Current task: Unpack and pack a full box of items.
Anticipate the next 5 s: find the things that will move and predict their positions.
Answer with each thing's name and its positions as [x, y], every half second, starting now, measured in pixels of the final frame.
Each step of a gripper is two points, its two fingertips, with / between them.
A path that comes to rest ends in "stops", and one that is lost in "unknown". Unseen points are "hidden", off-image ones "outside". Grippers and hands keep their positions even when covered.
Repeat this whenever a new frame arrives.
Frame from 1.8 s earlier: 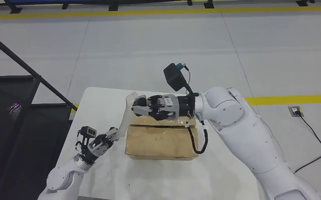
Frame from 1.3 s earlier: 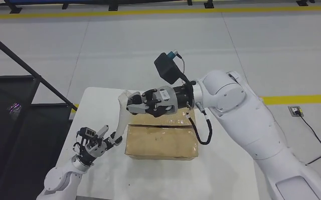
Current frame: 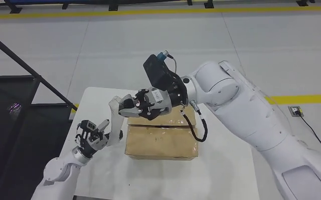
clear tape strip: [116, 118] [120, 123] [119, 118] [119, 102] [112, 92] [107, 83] [112, 84] [115, 85] [117, 85] stops
robot's left gripper: [122, 132]/[106, 120] [129, 149]/[113, 136] [127, 145]/[105, 130] [127, 139]/[100, 126] [119, 129]/[101, 124] [115, 127]/[94, 124] [111, 127]/[91, 126] [116, 121]/[99, 121] [123, 118]/[112, 116] [124, 115]/[117, 113] [119, 114]/[115, 113]
robot's right gripper: [119, 114]/[119, 113] [121, 114]/[121, 113] [120, 110]/[120, 110] [121, 87]/[121, 87] [115, 77]/[115, 77] [113, 65]/[113, 65] [114, 67]/[115, 67] [117, 66]/[118, 66] [119, 64]/[119, 64] [119, 66]/[119, 66] [123, 65]/[123, 66]

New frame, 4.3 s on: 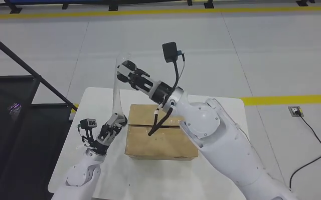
clear tape strip: [118, 85] [119, 86] [120, 87] [121, 90] [127, 97] [143, 112] [143, 112] [142, 119] [144, 122] [146, 124] [148, 128]
robot's left gripper: [124, 115]/[114, 114] [121, 114]/[117, 113] [116, 113]/[113, 112] [117, 120]/[117, 120] [115, 126]/[115, 126] [123, 133]/[123, 133] [122, 133]/[122, 133] [117, 131]/[117, 131] [117, 131]/[117, 131] [120, 133]/[120, 133] [120, 133]/[120, 133]
robot's right gripper: [118, 66]/[119, 66] [121, 65]/[122, 65] [126, 67]/[126, 67] [130, 69]/[130, 69] [139, 75]/[139, 75] [160, 103]/[160, 104] [161, 105]/[162, 106] [163, 116]/[163, 116] [172, 120]/[172, 120] [173, 121]/[173, 121] [183, 130]/[183, 131]

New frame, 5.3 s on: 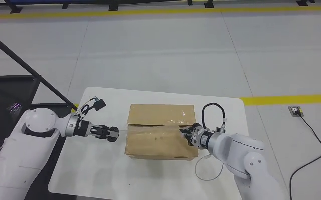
clear tape strip: [149, 130] [150, 128] [153, 128] [155, 127] [157, 127] stops
robot's left gripper: [120, 135]/[120, 135] [121, 132]/[121, 132] [122, 130]/[124, 130] [118, 125]/[123, 125] [117, 125]/[117, 131] [126, 128]/[125, 133] [133, 120]/[133, 123] [136, 122]/[137, 123] [136, 123]/[138, 123] [137, 120]/[138, 120] [141, 123]/[142, 124]
robot's right gripper: [182, 129]/[182, 129] [181, 128]/[181, 129] [182, 128]/[182, 129] [183, 128]/[183, 129] [184, 129]/[184, 129] [183, 130]/[182, 131] [183, 130]/[182, 130] [182, 130]/[182, 131] [189, 121]/[179, 139] [189, 120]/[179, 139] [192, 118]/[179, 141]

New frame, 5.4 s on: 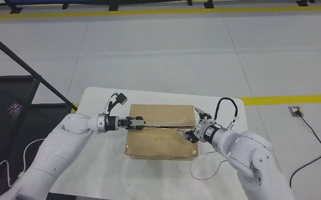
robot's left gripper: [143, 122]/[144, 122] [136, 117]/[132, 118] [119, 115]/[113, 116] [120, 116]/[114, 117] [121, 111]/[113, 112] [121, 113]/[114, 114] [113, 110]/[105, 111] [113, 112]/[105, 112] [113, 112]/[105, 113] [115, 112]/[107, 113] [121, 115]/[115, 117]
robot's right gripper: [197, 107]/[177, 136] [196, 105]/[176, 134] [181, 94]/[167, 126] [169, 97]/[160, 129] [153, 105]/[162, 123] [145, 109]/[156, 122] [140, 119]/[141, 119] [142, 123]/[143, 123] [150, 122]/[150, 122] [164, 116]/[164, 116] [188, 111]/[197, 124]

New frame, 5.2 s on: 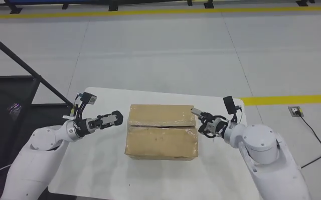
robot's left gripper: [122, 116]/[115, 117] [121, 116]/[114, 118] [121, 117]/[114, 119] [120, 117]/[113, 119] [120, 117]/[112, 120] [133, 122]/[126, 127] [144, 124]/[143, 129] [147, 121]/[147, 126] [149, 122]/[149, 124] [149, 122]/[148, 123] [149, 122]/[147, 123]
robot's right gripper: [191, 108]/[202, 128] [191, 108]/[196, 118] [194, 110]/[200, 121] [191, 110]/[196, 120] [189, 117]/[192, 120] [189, 123]/[189, 123] [190, 124]/[191, 124] [189, 123]/[190, 123] [187, 122]/[191, 127] [196, 114]/[202, 122] [178, 121]/[181, 124]

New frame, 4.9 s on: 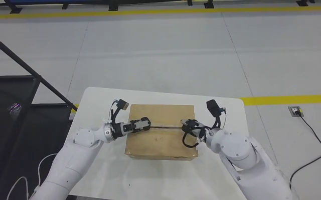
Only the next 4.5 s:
robot's left gripper: [149, 122]/[147, 123] [147, 119]/[143, 120] [123, 115]/[118, 115] [122, 119]/[118, 118] [123, 120]/[118, 118] [122, 119]/[117, 118] [122, 118]/[117, 117] [122, 118]/[117, 117] [128, 115]/[121, 118] [145, 118]/[145, 118]
robot's right gripper: [180, 119]/[184, 123] [178, 123]/[178, 123] [173, 124]/[173, 124] [160, 123]/[160, 124] [144, 124]/[144, 124] [140, 125]/[140, 125] [157, 126]/[158, 127] [183, 123]/[183, 123] [190, 124]/[190, 124] [189, 126]/[189, 126]

